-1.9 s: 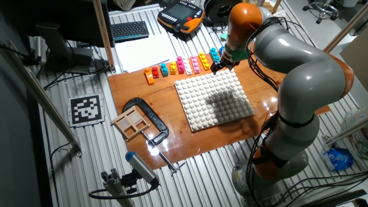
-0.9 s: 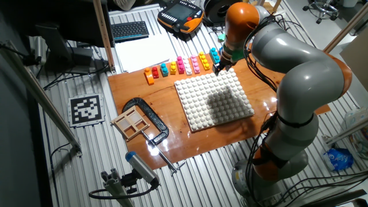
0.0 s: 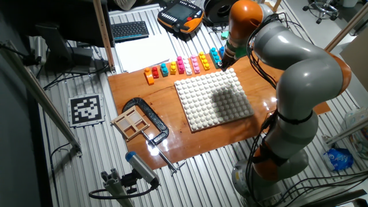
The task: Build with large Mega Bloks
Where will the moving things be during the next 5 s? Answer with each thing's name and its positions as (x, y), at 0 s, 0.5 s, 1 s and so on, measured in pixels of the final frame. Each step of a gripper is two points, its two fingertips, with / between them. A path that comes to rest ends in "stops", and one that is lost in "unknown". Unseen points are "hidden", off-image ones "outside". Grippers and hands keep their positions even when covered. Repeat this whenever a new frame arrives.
gripper: (225, 71)/(225, 71) (227, 69)/(227, 69) (227, 70)/(227, 70) (227, 70)/(227, 70) (227, 70)/(227, 70) (227, 70)/(227, 70) (227, 69)/(227, 69) (228, 67)/(228, 67) (230, 60)/(230, 60) (230, 53)/(230, 53) (229, 51)/(230, 51)

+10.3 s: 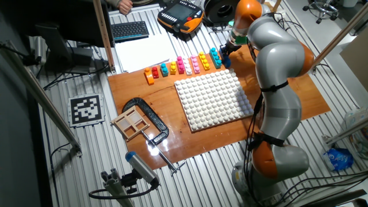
long blue block: (225, 58) (226, 57) (228, 56) (229, 58) (229, 64) (230, 69) (230, 70) (230, 70) (231, 70) (231, 73) (232, 76)
gripper: (224, 55)/(228, 54) (225, 54)/(228, 53) (227, 53)/(230, 52) (228, 56)/(232, 55) (229, 61)/(233, 61) (230, 66)/(233, 66) (230, 67)/(234, 66) (231, 66)/(234, 66) (231, 66)/(234, 66) (232, 69)/(235, 68) (232, 73)/(235, 73)

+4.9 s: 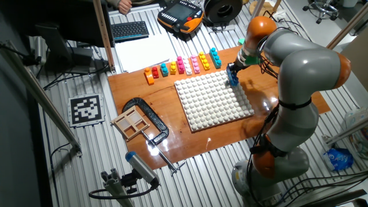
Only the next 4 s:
gripper: (232, 73)/(236, 72) (232, 75)/(235, 74) (232, 77)/(235, 76) (232, 78)/(235, 78) (232, 79)/(235, 79) (231, 80)/(235, 80) stops

